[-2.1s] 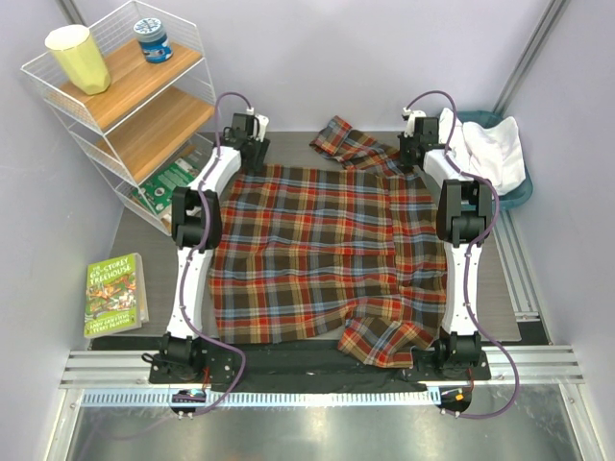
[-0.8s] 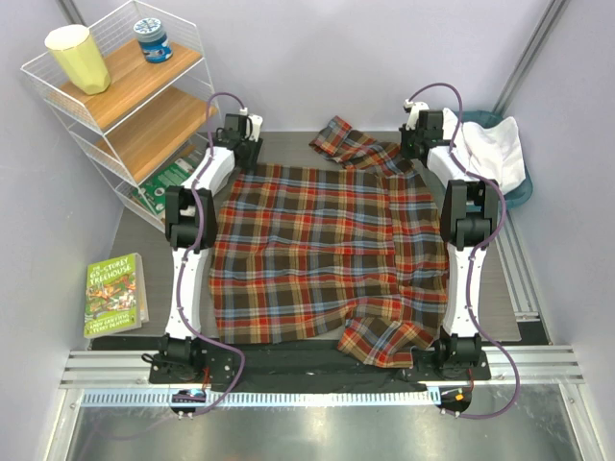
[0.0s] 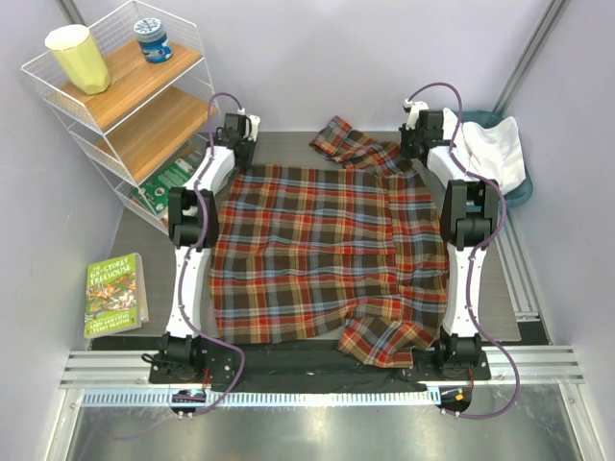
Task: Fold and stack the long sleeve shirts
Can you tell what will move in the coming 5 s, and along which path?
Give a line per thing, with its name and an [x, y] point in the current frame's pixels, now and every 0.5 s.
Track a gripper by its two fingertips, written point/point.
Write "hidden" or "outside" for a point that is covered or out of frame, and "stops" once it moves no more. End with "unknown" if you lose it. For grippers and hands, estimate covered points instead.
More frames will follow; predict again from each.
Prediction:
plaid long sleeve shirt: [333, 249] [333, 249] [333, 250] [333, 254] [333, 264] stops
robot's left gripper: [243, 164]/[247, 165] [246, 169]/[246, 169] [240, 161]/[240, 161] [229, 176]/[230, 176] [227, 196]/[227, 196] [220, 228]/[226, 237] [229, 214]/[238, 227] [237, 230]/[245, 239] [234, 229]/[243, 238] [237, 229]/[247, 240] [238, 228]/[248, 240]
robot's right gripper: [400, 151]/[400, 151] [401, 149]/[401, 149] [418, 144]/[418, 144] [425, 159]/[425, 159] [430, 184]/[430, 184] [422, 223]/[428, 219] [414, 210]/[426, 203] [398, 220]/[406, 217] [396, 223]/[405, 219] [395, 171]/[408, 164] [394, 185]/[411, 178]

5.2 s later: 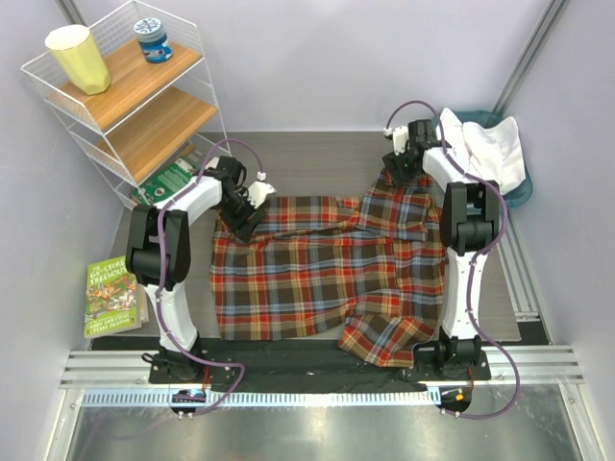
robot's left gripper: [238, 228]/[249, 240] [239, 229]/[249, 241] [236, 223]/[252, 240] [245, 162]/[262, 197] [351, 227]/[340, 259] [390, 241]/[372, 258] [392, 253]/[392, 253] [389, 282]/[389, 282] [367, 210]/[367, 210] [291, 216]/[291, 216] [259, 225]/[270, 225]
robot's right gripper: [394, 186]/[411, 178] [399, 181]/[402, 179] [402, 164]/[402, 164] [396, 155]/[396, 155] [384, 205]/[384, 205] [381, 225]/[381, 225] [378, 235]/[381, 232] [400, 188]/[418, 177] [412, 189]/[432, 181] [407, 203]/[423, 198] [404, 214]/[411, 212]

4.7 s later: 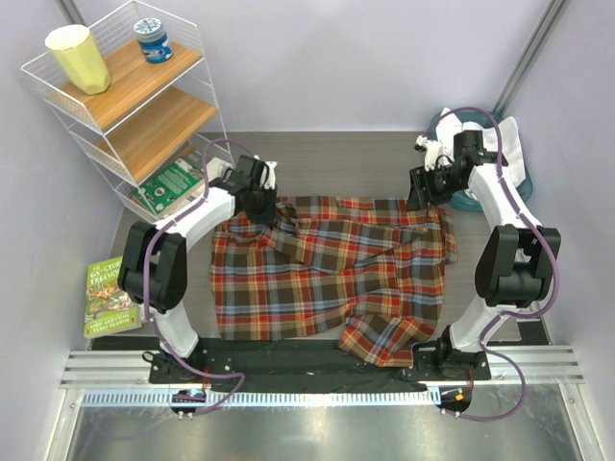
plaid long sleeve shirt: [333, 270] [333, 270] [332, 266] [332, 251] stops
robot's left gripper: [276, 224]/[277, 224] [237, 225]/[257, 227] [224, 234]/[240, 238] [228, 218]/[247, 225] [232, 277]/[242, 295] [219, 279]/[227, 293] [288, 267]/[289, 291] [242, 288]/[249, 310] [230, 287]/[240, 307] stops
robot's right gripper: [406, 209]/[418, 205] [394, 228]/[400, 225] [397, 236]/[401, 233] [393, 216]/[406, 207] [416, 290]/[424, 279] [419, 288]/[425, 280] [417, 274]/[423, 265] [426, 322]/[428, 307] [421, 327]/[419, 317] [420, 321]/[420, 321] [421, 322]/[419, 314]

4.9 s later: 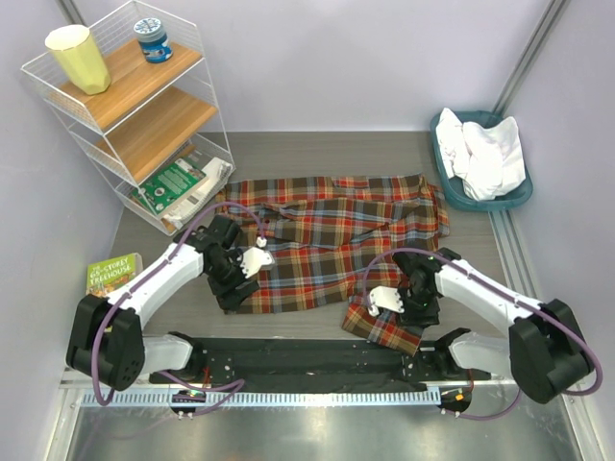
plaid long sleeve shirt: [332, 251] [332, 251] [332, 251] [332, 251] [333, 252] [335, 249] [334, 241] [332, 233] [331, 224] stops
robot's left gripper: [227, 288]/[236, 309] [224, 294]/[231, 316] [224, 302]/[227, 323] [230, 306]/[231, 323] [227, 311]/[227, 311] [222, 306]/[222, 307] [224, 259]/[224, 260] [225, 227]/[225, 227] [228, 224]/[228, 225] [230, 218]/[230, 218] [226, 209]/[234, 222]
robot's right gripper: [423, 327]/[419, 312] [420, 315]/[420, 315] [420, 312]/[420, 312] [422, 308]/[422, 308] [427, 310]/[427, 310] [431, 305]/[431, 305] [434, 259]/[434, 259] [422, 218]/[422, 218] [419, 215]/[419, 215] [422, 215]/[422, 215] [417, 214]/[424, 202]

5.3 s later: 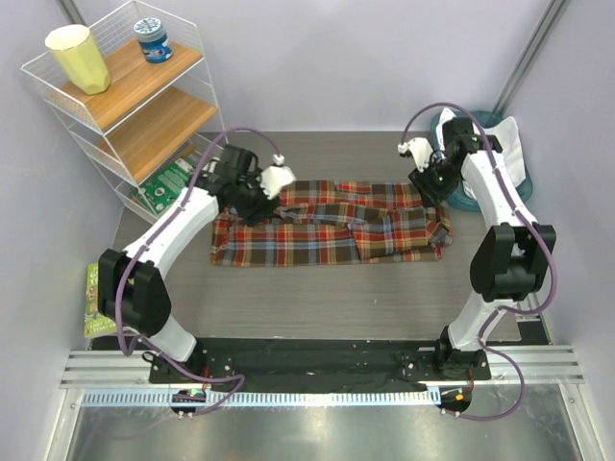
plaid long sleeve shirt: [331, 223] [331, 223] [323, 237] stops
robot's left gripper: [255, 204]/[264, 220] [261, 245]/[268, 256] [252, 270]/[257, 281] [260, 251]/[269, 271] [261, 253]/[271, 273] [261, 254]/[271, 273] [268, 249]/[279, 267] [278, 243]/[289, 260] [283, 230]/[294, 248] [341, 193]/[349, 230] [385, 200]/[390, 241]
robot's right gripper: [423, 206]/[431, 199] [417, 249]/[422, 245] [422, 276]/[427, 272] [412, 261]/[425, 252] [407, 262]/[419, 257] [403, 214]/[403, 214] [385, 203]/[396, 201] [411, 218]/[430, 209] [424, 228]/[424, 228] [422, 223]/[423, 223] [416, 229]/[416, 228]

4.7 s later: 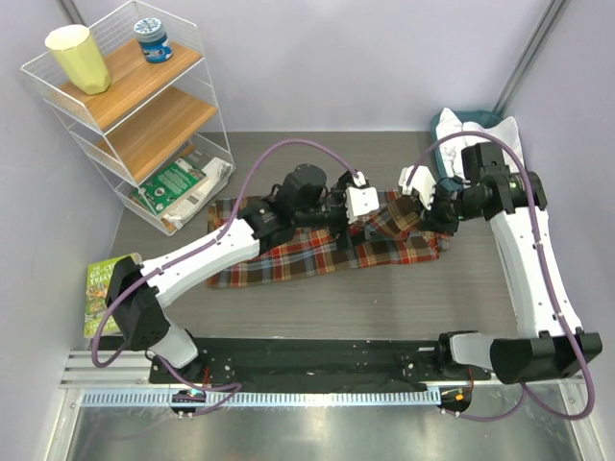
plaid long sleeve shirt: [325, 235] [326, 236] [328, 236] [332, 239] [336, 240] [337, 237] [338, 233] [336, 232] [332, 229] [330, 232] [330, 235]
robot's left gripper: [365, 199]/[373, 238] [397, 214]/[399, 248] [394, 254]/[394, 255] [404, 256]/[404, 256] [397, 222]/[397, 222] [374, 174]/[375, 174] [378, 172]/[378, 172] [342, 154]/[362, 181] [259, 165]/[285, 185] [299, 154]/[316, 182] [335, 158]/[345, 192]
robot's right gripper: [418, 226]/[419, 226] [415, 230]/[415, 228] [420, 214]/[437, 185] [435, 169]/[457, 155] [426, 195]/[445, 182] [427, 198]/[448, 176] [400, 201]/[412, 183] [405, 138]/[405, 138] [369, 139]/[369, 138] [359, 154]/[359, 153] [350, 168]/[351, 168]

